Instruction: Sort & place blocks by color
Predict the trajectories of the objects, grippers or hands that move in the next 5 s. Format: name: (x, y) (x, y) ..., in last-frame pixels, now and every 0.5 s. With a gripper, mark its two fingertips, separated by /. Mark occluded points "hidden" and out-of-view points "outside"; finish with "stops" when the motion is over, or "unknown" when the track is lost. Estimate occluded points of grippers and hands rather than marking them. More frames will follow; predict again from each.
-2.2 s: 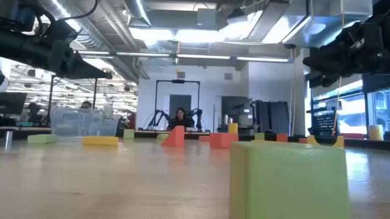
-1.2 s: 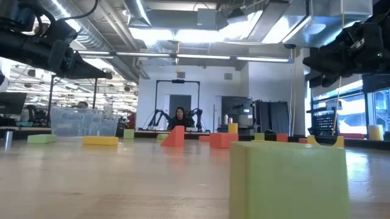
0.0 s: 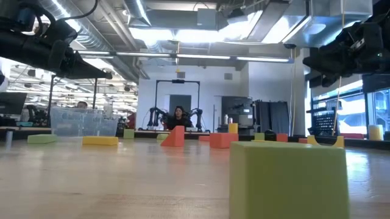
robot's left gripper: (106, 76)/(106, 76) (107, 73)/(107, 73) (108, 25)/(108, 25) (122, 48)/(122, 48) (116, 49)/(116, 49) (117, 50)/(124, 43) (120, 62)/(125, 49) (114, 92)/(105, 90) (99, 127)/(87, 129) (112, 133)/(97, 136) (110, 142)/(95, 147)

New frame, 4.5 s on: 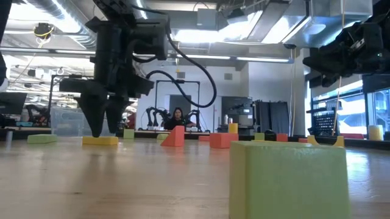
yellow rectangular block: (101, 141) (101, 141) (101, 141) (99, 141) (113, 131) (125, 103) (107, 96) (86, 105) (86, 108) (87, 112) (93, 122)
robot's left gripper: (112, 133)/(97, 136) (110, 142)/(95, 147) (117, 142)/(106, 147) (113, 144)/(106, 147) (129, 135)/(126, 137) (143, 101)/(145, 102) (106, 89)/(111, 91) (92, 107)/(99, 110) (92, 109)/(99, 111) (89, 112)/(97, 114) (91, 114)/(99, 116)
robot's right gripper: (302, 62)/(302, 62) (302, 62)/(302, 62) (302, 62)/(302, 62) (303, 61)/(302, 62) (315, 48)/(314, 48) (310, 51)/(309, 51) stops

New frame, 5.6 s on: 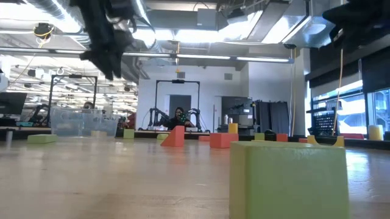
robot's left gripper: (115, 78)/(121, 76) (128, 58)/(131, 51) (130, 55)/(133, 48) stops
robot's right gripper: (322, 15)/(321, 16) (322, 5)/(321, 7) (309, 14)/(309, 15) (337, 33)/(337, 33) (325, 42)/(327, 50) (314, 64)/(318, 71) (319, 80)/(318, 86) (365, 93)/(350, 101) (347, 120)/(331, 124) (342, 121)/(325, 124) (346, 127)/(330, 129)

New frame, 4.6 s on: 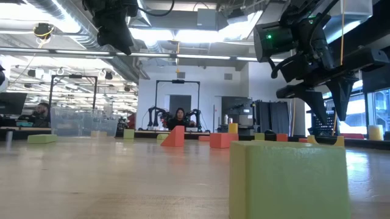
yellow arch block: (325, 144) (325, 144) (327, 144) (340, 145) (337, 144) (323, 144) (323, 144) (323, 144) (320, 142) (314, 141) (309, 139)
robot's right gripper: (342, 121)/(325, 124) (352, 129)/(335, 131) (348, 134)/(331, 136) (363, 146)/(344, 147) (357, 145)/(342, 146) (333, 129)/(320, 130) (353, 134)/(338, 136) (351, 137)/(336, 138) (344, 134)/(329, 136) (335, 128)/(321, 129) (333, 136)/(319, 137)

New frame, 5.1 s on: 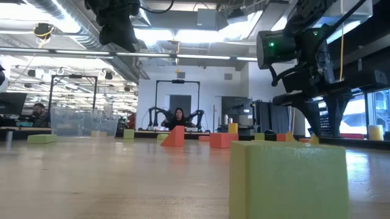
yellow arch block: (302, 141) (300, 142) (300, 142) (300, 142) (300, 142) (301, 142) (300, 142) (292, 140) (271, 127) (242, 98) (212, 69)
robot's left gripper: (135, 51)/(137, 44) (135, 51)/(137, 44) (135, 51)/(137, 44) (135, 51)/(137, 45) (135, 51)/(137, 45) (135, 52)/(137, 45) (135, 51)/(137, 45) (135, 52)/(137, 45) (135, 52)/(138, 46) (136, 52)/(137, 46) (162, 45)/(158, 49)
robot's right gripper: (333, 136)/(319, 137) (321, 130)/(307, 130) (323, 130)/(310, 131) (323, 133)/(309, 133) (319, 135)/(306, 135) (318, 134)/(305, 135) (324, 142)/(311, 142) (308, 146)/(305, 145) (278, 127)/(276, 127) (240, 89)/(238, 89) (210, 61)/(209, 61)

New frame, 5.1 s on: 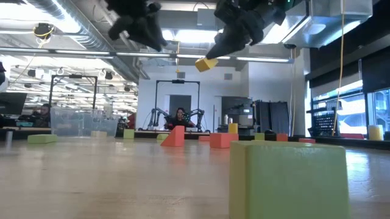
yellow arch block: (207, 63) (202, 58) (203, 57) (204, 57) (177, 58) (123, 75) (90, 99) (85, 113) (86, 120) (88, 127) (88, 130)
robot's left gripper: (169, 45)/(164, 50) (196, 47)/(191, 55) (205, 59)/(200, 67) (204, 65)/(203, 66) (179, 61)/(179, 62) (124, 79)/(125, 80) (91, 110)/(92, 110) (90, 111)/(93, 111) (106, 95)/(109, 95) (114, 76)/(117, 76) (115, 76)/(117, 76)
robot's right gripper: (207, 58)/(206, 58) (203, 52)/(202, 52) (203, 49)/(202, 50) (202, 47)/(201, 48) (207, 48)/(206, 50) (212, 38)/(211, 39) (214, 40)/(213, 41) (214, 40)/(213, 41) (225, 51)/(223, 53) (249, 60)/(244, 62) (251, 60)/(249, 62)

